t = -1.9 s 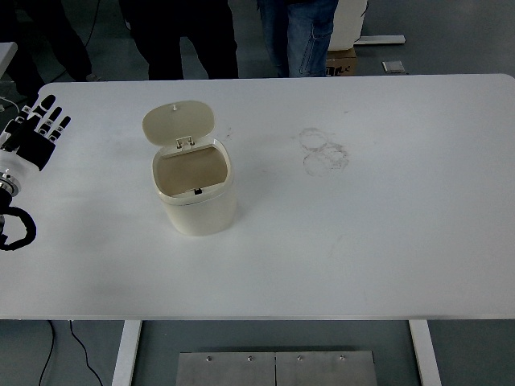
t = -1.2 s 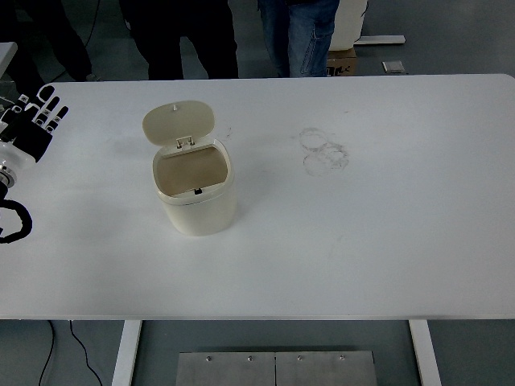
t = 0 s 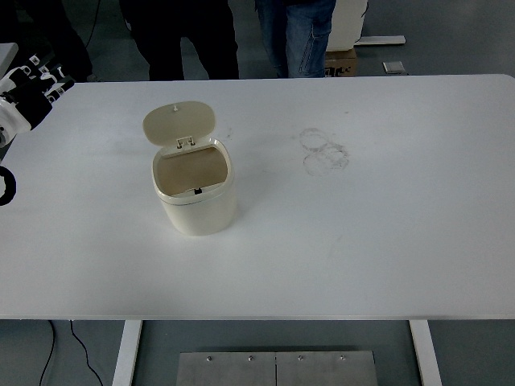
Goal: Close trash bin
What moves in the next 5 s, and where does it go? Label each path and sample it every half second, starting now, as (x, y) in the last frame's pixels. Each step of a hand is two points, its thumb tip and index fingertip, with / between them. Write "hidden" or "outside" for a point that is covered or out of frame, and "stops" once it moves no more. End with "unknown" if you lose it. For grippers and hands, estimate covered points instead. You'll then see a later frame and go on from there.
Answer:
cream trash bin lid: (179, 123) (179, 123) (179, 123) (179, 123) (179, 123) (179, 123) (179, 123) (179, 123) (183, 136) (187, 150) (190, 163)
black and white robot hand: (66, 69)/(47, 50) (135, 93)/(117, 57) (142, 93)/(130, 51) (143, 93)/(133, 51) (156, 85)/(148, 36) (180, 100)/(180, 48) (201, 116)/(203, 65) (207, 127)/(209, 76) (206, 148)/(212, 99) (205, 168)/(215, 120) (206, 185)/(217, 137)

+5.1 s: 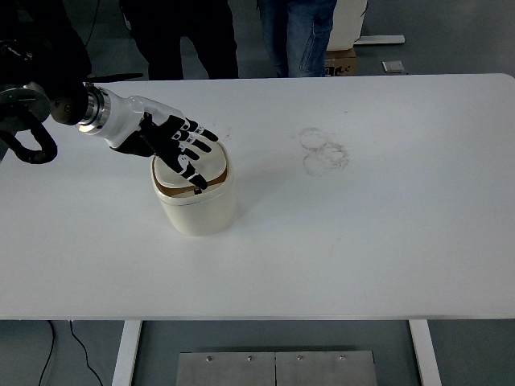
black and white robot hand: (206, 187)/(217, 140) (201, 194)/(213, 148) (205, 199)/(216, 151) (205, 199)/(216, 152) (205, 199)/(216, 152) (181, 137)/(183, 90) (149, 80)/(135, 46) (104, 61)/(80, 38) (69, 67)/(44, 54) (65, 83)/(42, 74) (51, 84)/(24, 79)

